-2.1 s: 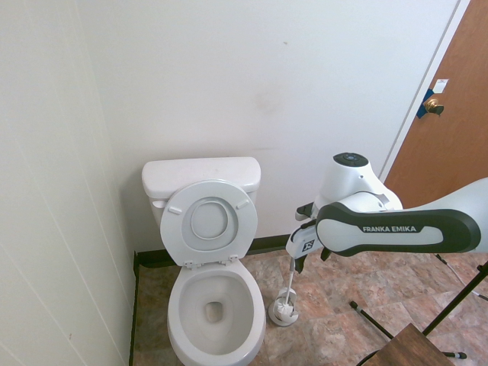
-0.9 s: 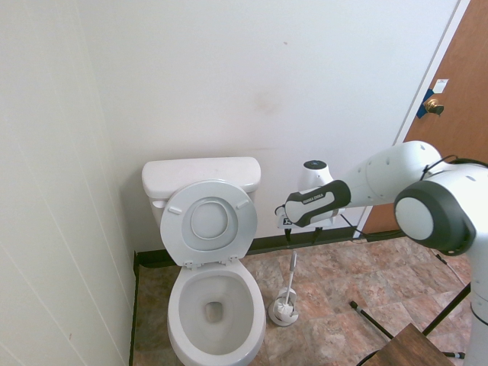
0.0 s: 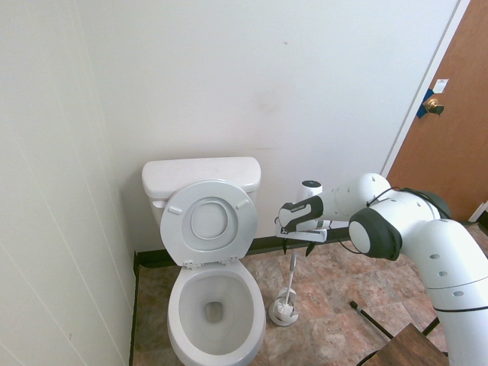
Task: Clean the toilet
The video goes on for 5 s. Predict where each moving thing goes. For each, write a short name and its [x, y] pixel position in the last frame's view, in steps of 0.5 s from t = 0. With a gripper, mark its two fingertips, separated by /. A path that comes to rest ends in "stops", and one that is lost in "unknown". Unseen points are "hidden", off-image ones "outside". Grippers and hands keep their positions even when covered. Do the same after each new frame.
white toilet brush: [288, 289] [288, 289] [288, 289] [288, 289] [288, 289] [288, 289] [288, 289] [289, 289] [297, 276] [304, 264] [299, 255]
robot gripper: [285, 255]/[307, 257] [285, 258]/[307, 261] [282, 261]/[303, 265] [282, 263]/[301, 266] [284, 265]/[299, 267] [288, 266]/[297, 268] [291, 266]/[296, 267] [291, 268]/[296, 269] [300, 255]/[306, 255] [309, 241]/[315, 241] [306, 232]/[311, 231]

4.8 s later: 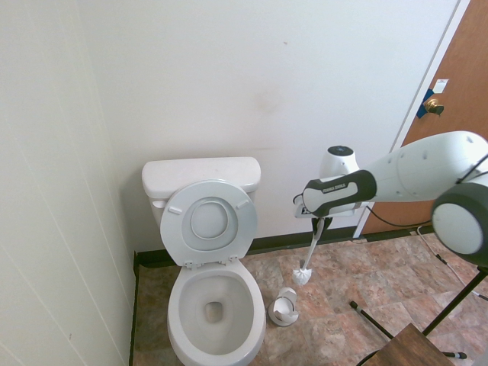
white toilet brush: [309, 256] [283, 252] [252, 263] [226, 277] [217, 280] [211, 283] [208, 293] [217, 298] [233, 294] [228, 284] [215, 285]
robot gripper: [315, 233]/[320, 233] [291, 231]/[297, 228] [260, 243]/[266, 240] [231, 259]/[237, 256] [219, 265]/[225, 263] [211, 270]/[217, 268] [207, 282]/[213, 279] [217, 286]/[222, 283] [236, 278]/[241, 276] [233, 265]/[238, 262] [219, 263]/[225, 261]

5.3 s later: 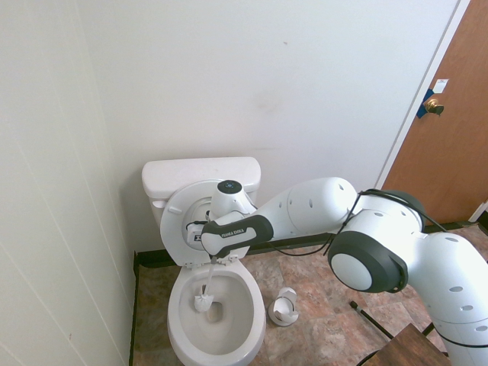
white toilet brush: [207, 287] [225, 268] [243, 249] [262, 235] [282, 235] [301, 248] [307, 266] [302, 278] [298, 282] [294, 286] [292, 287]
robot gripper: [211, 264]/[217, 262] [231, 244]/[237, 243] [252, 224]/[258, 223] [272, 211]/[279, 210] [294, 211]/[300, 211] [310, 224]/[316, 223] [311, 241]/[316, 240] [306, 253]/[312, 253] [302, 257]/[308, 257] [298, 259]/[304, 259] [295, 260]/[301, 261]

